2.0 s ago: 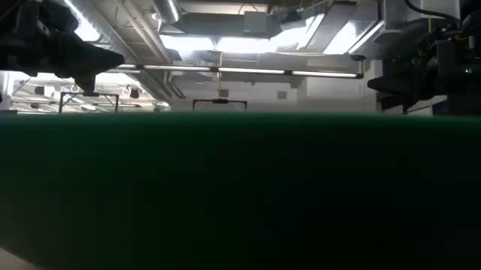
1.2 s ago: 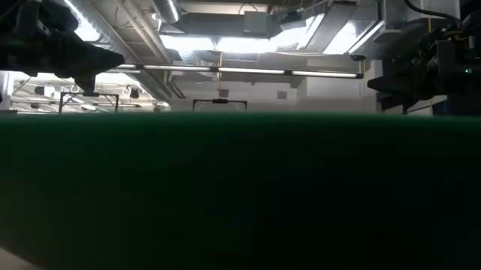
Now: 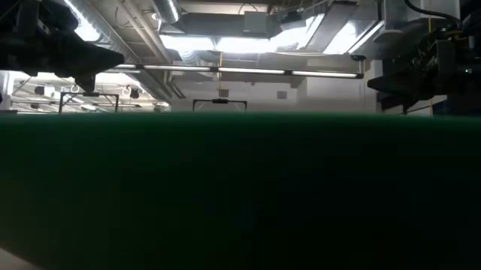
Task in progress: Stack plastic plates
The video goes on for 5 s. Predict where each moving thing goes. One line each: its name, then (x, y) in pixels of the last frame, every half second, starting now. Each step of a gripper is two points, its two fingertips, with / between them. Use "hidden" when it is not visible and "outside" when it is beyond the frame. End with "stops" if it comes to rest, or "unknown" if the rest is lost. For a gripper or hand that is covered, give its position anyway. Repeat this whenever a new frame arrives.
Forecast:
dark green plate: (271, 194) (271, 194) (271, 194) (271, 194) (271, 194) (272, 193) (273, 193) (275, 193) (280, 195) (284, 197) (284, 186)
robot's left gripper: (124, 58)/(124, 58) (127, 36)/(127, 35) (138, 22)/(138, 22) (145, 29)/(145, 29) (146, 29)/(146, 28) (144, 17)/(144, 17) stops
robot's right gripper: (370, 84)/(370, 84) (370, 75)/(369, 75) (356, 75)/(356, 75) (322, 82)/(322, 82) (308, 71)/(300, 83) (300, 99)/(294, 110) (254, 136)/(254, 140) (259, 167)/(257, 168) (256, 165)/(255, 165) (250, 157)/(250, 157) (250, 122)/(250, 122)

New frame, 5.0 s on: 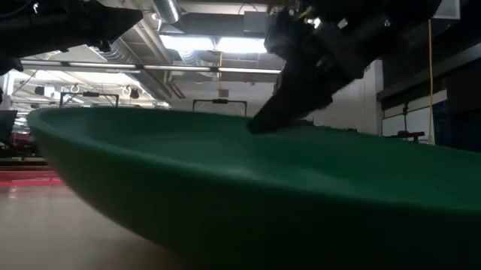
dark green plate: (284, 186) (265, 140) (248, 119) (247, 140) (249, 153) (249, 157) (249, 162) stops
robot's right gripper: (250, 122)/(250, 122) (254, 87)/(254, 87) (259, 90)/(259, 90) (260, 117)/(260, 117) (260, 131)/(260, 131) (260, 131)/(262, 131) (308, 91)/(308, 92) (373, 111)/(370, 113) (412, 151)/(406, 152) (411, 165)/(405, 165) (407, 177)/(400, 176)

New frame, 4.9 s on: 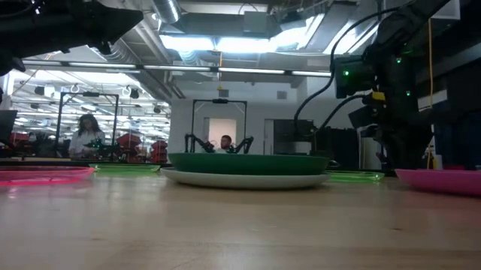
opaque magenta plate: (458, 182) (455, 183) (452, 183) (448, 182) (418, 141) (316, 113) (269, 109) (255, 132) (255, 142) (246, 145) (246, 151)
robot's right gripper: (408, 175)/(401, 175) (406, 177)/(403, 176) (406, 176)/(406, 176) (404, 171)/(404, 171) (369, 133)/(369, 133) (312, 107)/(312, 107) (280, 92)/(280, 92) (270, 125)/(270, 125) (269, 133)/(270, 134) (265, 128)/(268, 129) (269, 131)/(274, 132)

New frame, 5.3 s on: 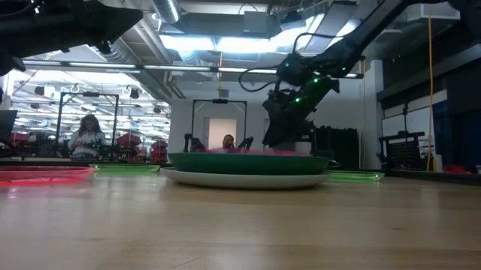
dark green plate: (249, 164) (249, 164) (249, 164) (249, 164) (256, 165) stops
peach plate: hidden hidden hidden hidden hidden hidden hidden (248, 114) (268, 150) (265, 152) hidden
robot's right gripper: (262, 139)/(267, 142) (252, 152)/(260, 155) (248, 159)/(255, 163) (247, 163)/(254, 167) (250, 165)/(251, 165) (245, 154)/(245, 154) (251, 120)/(251, 120) (252, 110)/(252, 110) (259, 142)/(259, 142) (255, 141)/(255, 143) (274, 117)/(273, 122)

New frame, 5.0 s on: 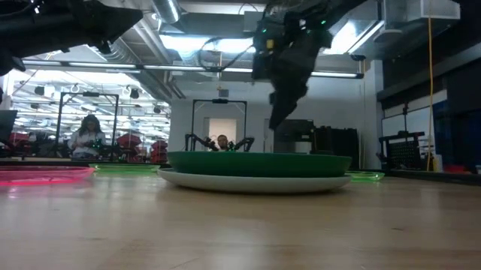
translucent lime green plate: (348, 176) (348, 176) (348, 176) (347, 175) (340, 170) (334, 166) (318, 154) (287, 134) (273, 129) (269, 134) (265, 140)
robot's right gripper: (274, 117)/(273, 122) (323, 129)/(321, 130) (339, 158)/(337, 156) (335, 169)/(333, 165) (335, 177)/(333, 174) (336, 170)/(336, 170) (325, 143)/(325, 143) (312, 125)/(312, 125) (308, 101)/(308, 101) (303, 131)/(303, 131) (299, 135)/(299, 135)

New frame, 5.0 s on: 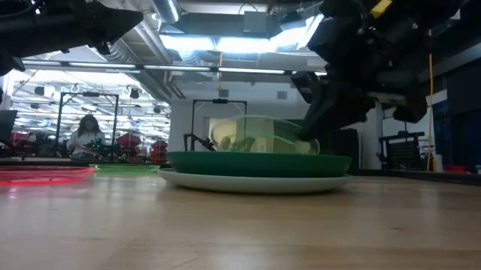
translucent lime green plate: (125, 169) (125, 169) (125, 169) (125, 169) (125, 169) (125, 169) (125, 169) (125, 169) (126, 168) (132, 161) (137, 155)
robot's left gripper: (143, 16)/(143, 16) (143, 16)/(143, 16) (143, 16)/(143, 16) (165, 24)/(165, 24) (194, 44)/(194, 44) (188, 87)/(191, 86) (168, 127)/(173, 129) (150, 154)/(154, 157) (140, 167)/(144, 171) (141, 167)/(141, 167) (159, 146)/(159, 146)
robot's right gripper: (299, 135)/(299, 135) (294, 136)/(291, 135) (297, 117)/(287, 113) (317, 56)/(308, 57) (327, 85)/(320, 84) (334, 89)/(325, 89) (332, 86)/(324, 87) stops

